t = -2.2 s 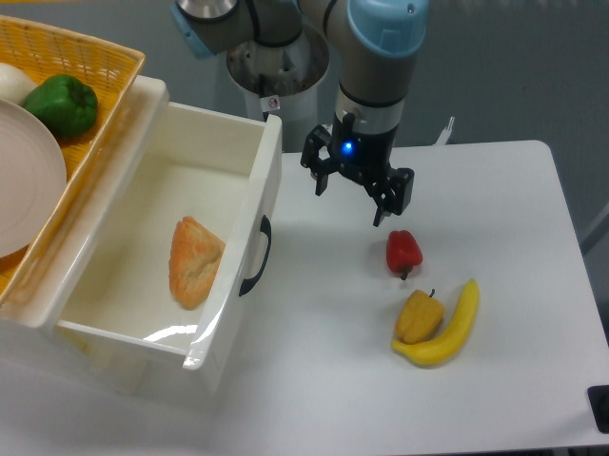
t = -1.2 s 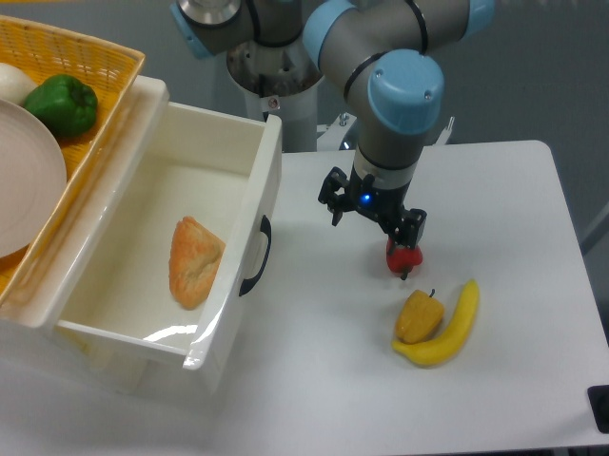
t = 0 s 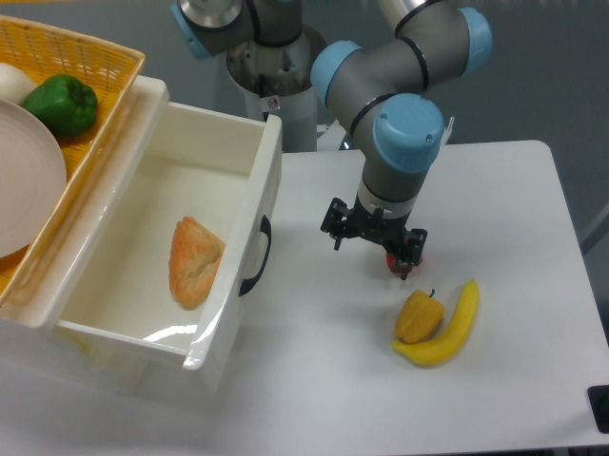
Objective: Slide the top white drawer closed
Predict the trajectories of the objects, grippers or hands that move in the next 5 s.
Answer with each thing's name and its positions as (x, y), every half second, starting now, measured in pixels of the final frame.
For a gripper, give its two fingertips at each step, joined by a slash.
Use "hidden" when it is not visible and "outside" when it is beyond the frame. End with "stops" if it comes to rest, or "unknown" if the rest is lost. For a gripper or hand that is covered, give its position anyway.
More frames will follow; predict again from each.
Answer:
white drawer with black handle: (171, 239) (171, 239) (171, 239) (171, 239) (171, 239) (171, 239) (171, 239) (171, 239) (166, 239) (152, 237) (138, 235)
triangular bread: (194, 262) (194, 262) (194, 262) (194, 262) (194, 262) (194, 262) (194, 262) (194, 262) (188, 261) (174, 259) (158, 256)
gripper: (391, 265)/(339, 245) (392, 270)/(341, 251) (380, 278)/(331, 259) (360, 294)/(310, 279) (352, 296)/(301, 281) (336, 300)/(286, 283) (334, 300)/(284, 283) (329, 301)/(279, 283) (324, 301)/(275, 283) (309, 303)/(260, 283) (292, 303)/(243, 281)

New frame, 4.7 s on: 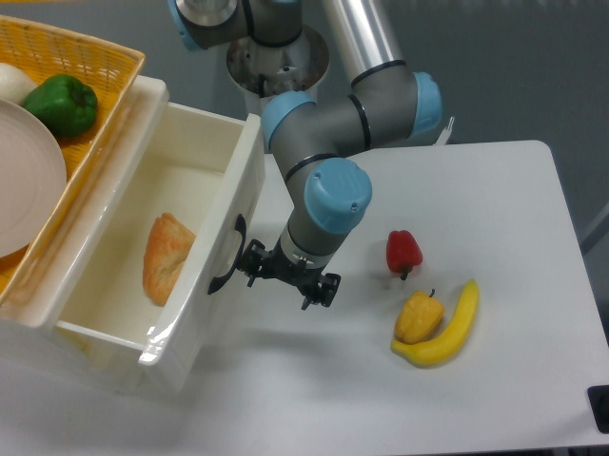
white drawer with black handle: (147, 237) (133, 234) (119, 231) (107, 227) (94, 225) (82, 221) (79, 220) stops
triangular bread: (167, 258) (153, 255) (139, 252) (127, 248) (115, 245) hidden hidden hidden hidden hidden hidden
gripper: (303, 303)/(254, 283) (288, 303)/(239, 280) (272, 304)/(223, 280) (258, 304)/(210, 278) (244, 305)/(197, 277) (229, 304)/(183, 274) (222, 304)/(177, 273) (227, 303)/(181, 273) (286, 300)/(238, 270) (326, 296)/(279, 266) (385, 282)/(342, 248)

